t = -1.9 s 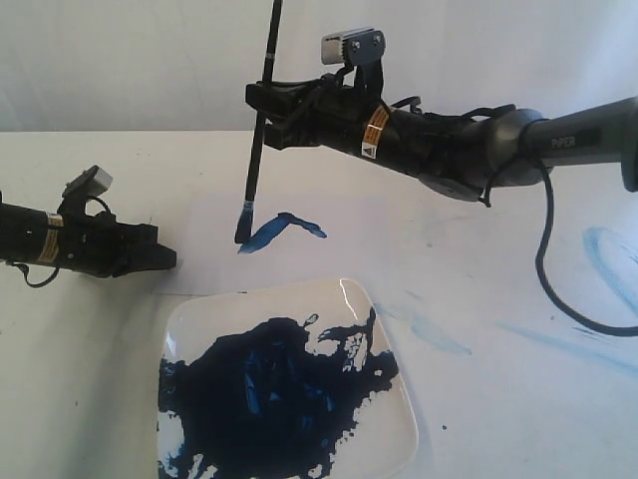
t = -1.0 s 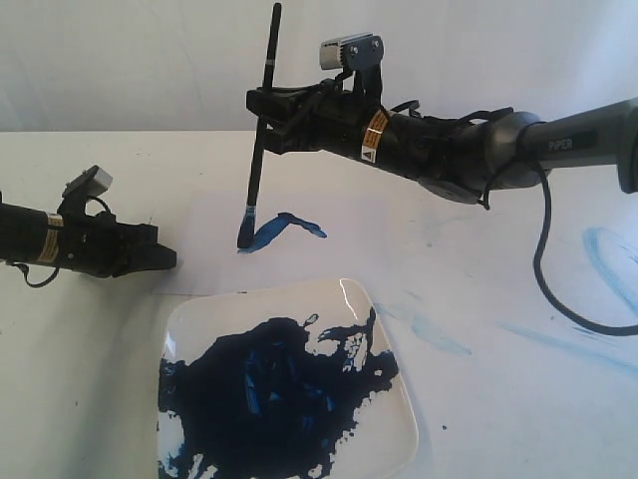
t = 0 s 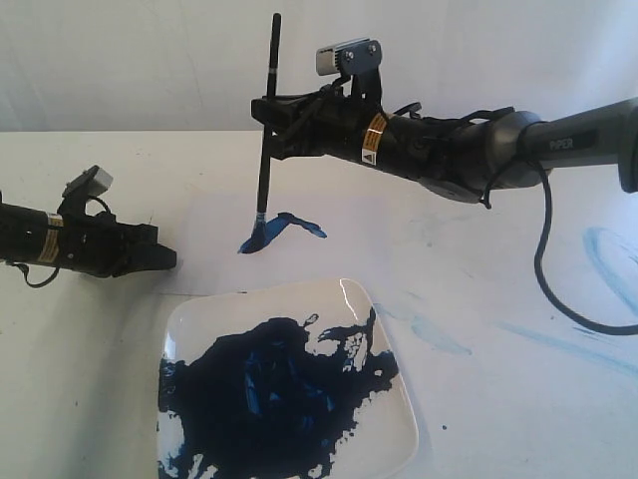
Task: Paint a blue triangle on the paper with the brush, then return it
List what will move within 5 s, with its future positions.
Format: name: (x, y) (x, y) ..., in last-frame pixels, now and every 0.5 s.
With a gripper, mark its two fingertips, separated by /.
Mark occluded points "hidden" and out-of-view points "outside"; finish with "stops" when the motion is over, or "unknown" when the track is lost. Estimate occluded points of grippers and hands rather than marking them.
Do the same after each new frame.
black paintbrush: (267, 133) (270, 132) (272, 131) (273, 131) (283, 128) (292, 127) (302, 127) (310, 125) (317, 116) (324, 108) (325, 36)
robot's right gripper: (255, 107)/(262, 104) (257, 106)/(264, 103) (261, 105)/(267, 102) (261, 105)/(267, 102) (273, 100)/(280, 97) (282, 100)/(288, 98) (290, 101)/(297, 99) (299, 100)/(306, 98) (311, 96)/(318, 93) (310, 77)/(317, 74) outside

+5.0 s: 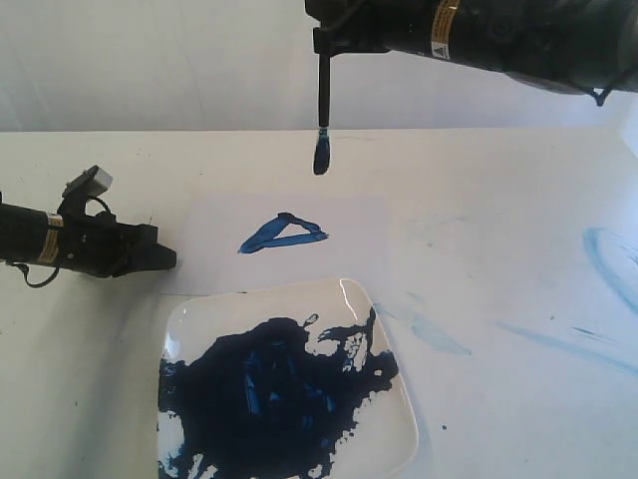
black paintbrush: (325, 36) (324, 56) (351, 40) (381, 54) (387, 160) (357, 241) (355, 311) (357, 334) (360, 336) stops
robot's left gripper: (177, 266)/(179, 265) (177, 266)/(179, 265) (137, 155)/(138, 154) outside outside outside stops
robot's right gripper: outside (304, 20)/(312, 17) outside outside (419, 83)/(427, 92) (382, 183)/(388, 192) (387, 262)/(392, 271) (388, 290)/(393, 300) (393, 293)/(398, 302) (397, 295)/(403, 304) (396, 292)/(405, 306)

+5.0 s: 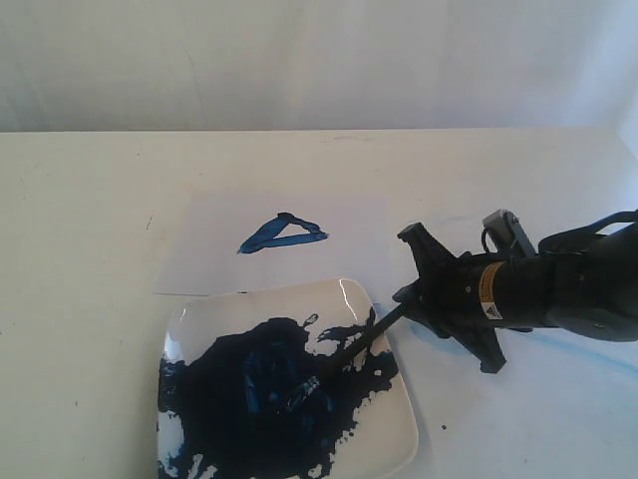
robot's right gripper: (396, 292)/(405, 306) (385, 280)/(410, 318) (393, 250)/(426, 284) (412, 218)/(454, 232) (587, 100)/(587, 100) (592, 97)/(592, 97) stops

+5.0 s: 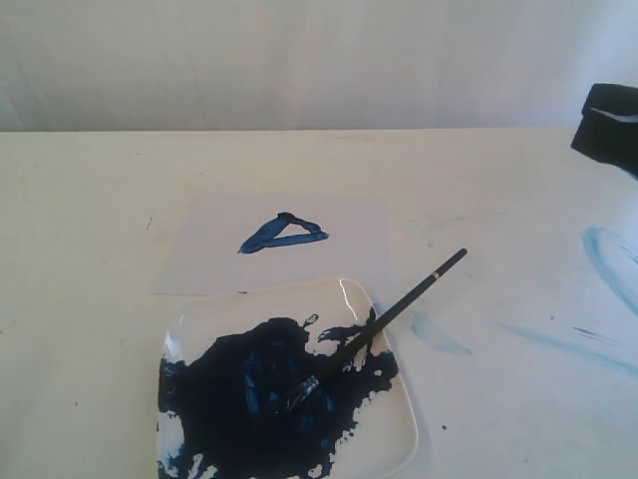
robot's right gripper: (593, 97)/(593, 97) (592, 97)/(592, 97) (592, 97)/(592, 97) (592, 97)/(592, 97) (592, 96)/(593, 96) outside outside outside outside outside outside

